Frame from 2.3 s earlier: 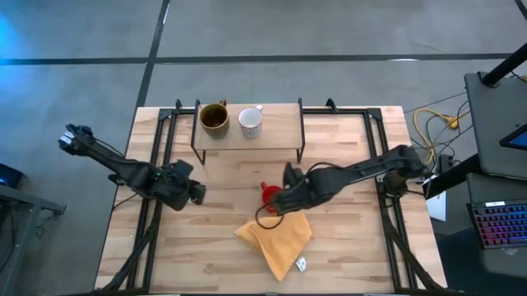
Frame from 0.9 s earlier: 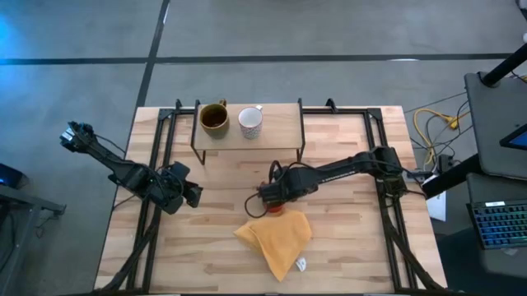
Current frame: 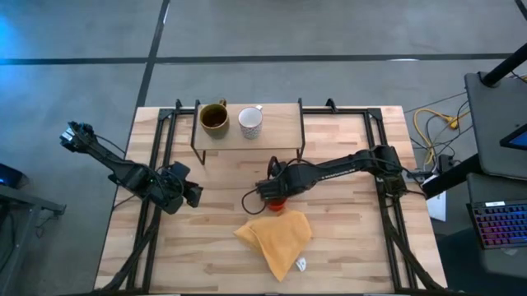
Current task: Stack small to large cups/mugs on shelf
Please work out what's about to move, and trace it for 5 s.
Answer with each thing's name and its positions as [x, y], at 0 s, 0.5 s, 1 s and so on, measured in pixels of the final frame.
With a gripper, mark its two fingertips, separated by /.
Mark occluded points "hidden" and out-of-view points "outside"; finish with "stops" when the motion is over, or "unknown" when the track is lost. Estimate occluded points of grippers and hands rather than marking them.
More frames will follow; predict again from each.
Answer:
red mug: [276, 197] [278, 194] [281, 185] [288, 150] [289, 128] [284, 125] stops
robot's left gripper: [199, 185]/[202, 188] [199, 184]/[203, 187] [199, 184]/[203, 187] [199, 184]/[203, 187] [199, 185]/[203, 187] [200, 185]/[204, 188] [201, 185]/[205, 188] [201, 185]/[205, 187] [201, 185]/[205, 187] [210, 182]/[212, 184] [209, 175]/[209, 180]
robot's right gripper: [281, 189]/[284, 188] [281, 190]/[285, 188] [288, 183]/[288, 183] [295, 145]/[295, 145] [302, 123]/[302, 123] [294, 116]/[294, 116] [296, 118]/[297, 117] [296, 117]/[296, 117] [295, 114]/[300, 113] [308, 118]/[316, 114] [324, 138]/[326, 129]

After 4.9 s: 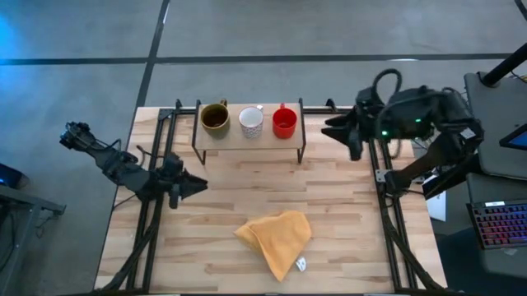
robot's left gripper: [207, 183]/[208, 187] [196, 175]/[193, 182] [191, 165]/[191, 171] [199, 177]/[198, 183] [204, 179]/[204, 185] stops
robot's right gripper: [322, 131]/[325, 124] [331, 163]/[329, 152] [352, 159]/[350, 149] [350, 167]/[348, 158] [342, 174]/[341, 166] [335, 181]/[336, 172] stops

